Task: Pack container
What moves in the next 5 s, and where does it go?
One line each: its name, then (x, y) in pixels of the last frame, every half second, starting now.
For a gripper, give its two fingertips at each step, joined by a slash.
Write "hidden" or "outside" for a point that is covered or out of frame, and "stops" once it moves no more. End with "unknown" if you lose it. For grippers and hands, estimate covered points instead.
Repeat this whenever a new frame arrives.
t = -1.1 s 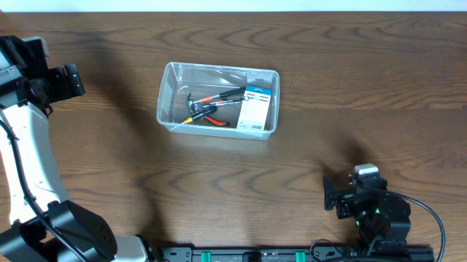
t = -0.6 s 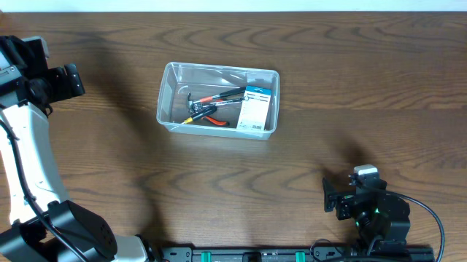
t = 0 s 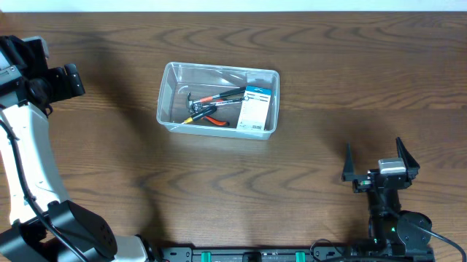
robot's left gripper: (34, 86)/(76, 78) (35, 86)/(76, 78) (35, 86)/(76, 78) (35, 86)/(76, 78) (36, 90)/(77, 81) (43, 115)/(100, 106) (61, 97)/(116, 92) (93, 124)/(139, 121) (101, 139)/(146, 136) (107, 141)/(149, 138) (115, 149)/(154, 146)
robot's right gripper: (349, 143)/(396, 138) (340, 147)/(382, 142) stops

